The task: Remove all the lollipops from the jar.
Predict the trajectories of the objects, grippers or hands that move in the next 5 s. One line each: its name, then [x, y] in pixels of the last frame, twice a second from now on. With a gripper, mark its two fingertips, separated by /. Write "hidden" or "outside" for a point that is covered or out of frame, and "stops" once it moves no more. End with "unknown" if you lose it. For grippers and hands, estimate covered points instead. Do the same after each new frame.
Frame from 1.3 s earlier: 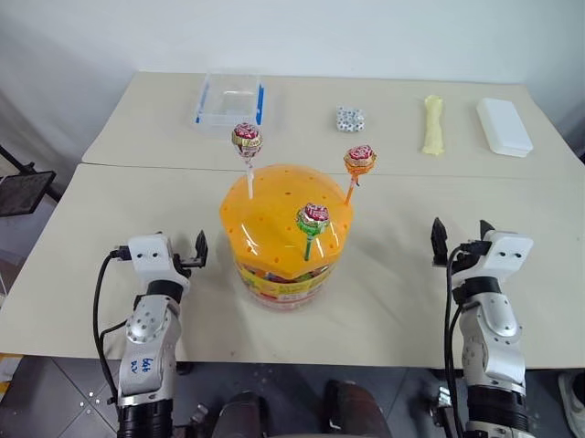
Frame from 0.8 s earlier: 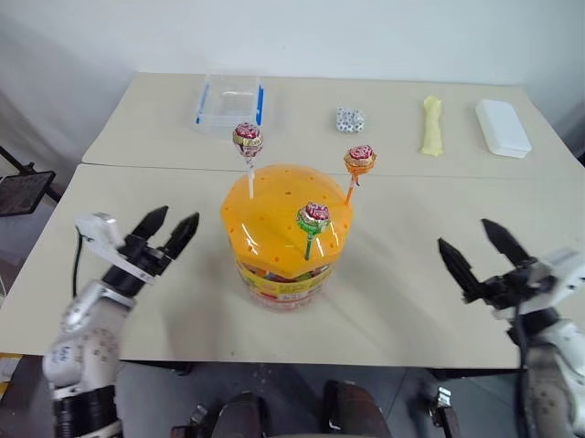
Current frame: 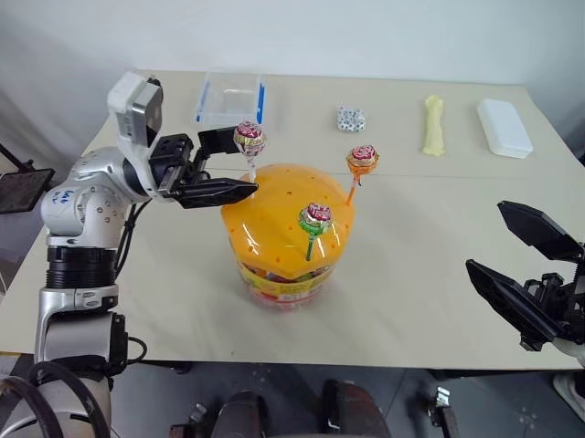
pink lollipop with white stick: [248, 160] [260, 156] [209, 59] [158, 139] [111, 268] hidden hidden hidden hidden hidden hidden
orange lollipop: [358, 172] [369, 173] [364, 172] [362, 172] [362, 172] [361, 172] [359, 172] [358, 172] [432, 103] [498, 241] [484, 258]
green lollipop: [313, 230] [322, 229] [316, 230] [314, 230] [314, 230] [314, 230] [314, 230] [314, 230] [316, 234] [301, 230] [298, 231]
left gripper: [254, 129]/[259, 187] [271, 166]/[266, 188] [222, 85]/[225, 91] [162, 162]/[172, 166] [102, 285]/[119, 290] [142, 245]/[158, 272] [200, 195]/[210, 244] [207, 190]/[214, 244] [203, 192]/[207, 246] [215, 258]/[205, 327] [197, 244]/[195, 304]
right gripper: [466, 261]/[498, 203] [462, 270]/[492, 216] [454, 273]/[477, 214] [438, 286]/[452, 224] [420, 300]/[425, 239] [391, 260]/[399, 210] [356, 223]/[364, 183] [345, 194]/[349, 188] [411, 121]/[416, 117] [497, 247]/[502, 244] [447, 247]/[453, 218]

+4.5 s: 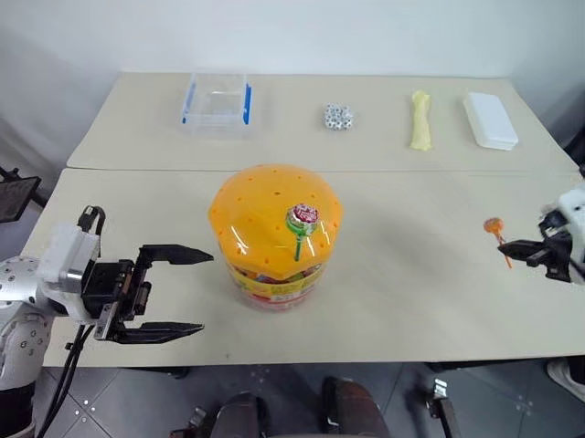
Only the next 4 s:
orange lollipop: [498, 241] [484, 258] [476, 268] hidden hidden hidden [484, 271] [480, 267] [475, 266]
green lollipop: [301, 230] [298, 231] [298, 232] [296, 235] [293, 238] [368, 216] [495, 179] [518, 260] [511, 260]
left gripper: [215, 258]/[205, 327] [197, 244]/[195, 304] [186, 238]/[187, 296] [196, 227]/[196, 286] [205, 215]/[204, 275] [214, 226]/[212, 289] [222, 252]/[219, 318] [213, 265]/[210, 326] [179, 244]/[194, 287]
right gripper: [497, 247]/[502, 244] [447, 247]/[453, 218] [377, 259]/[379, 208] [340, 258]/[344, 223] [303, 257]/[308, 239] [363, 230]/[369, 221] [489, 186]/[494, 182] [517, 271]/[522, 266] [473, 247]/[489, 207]

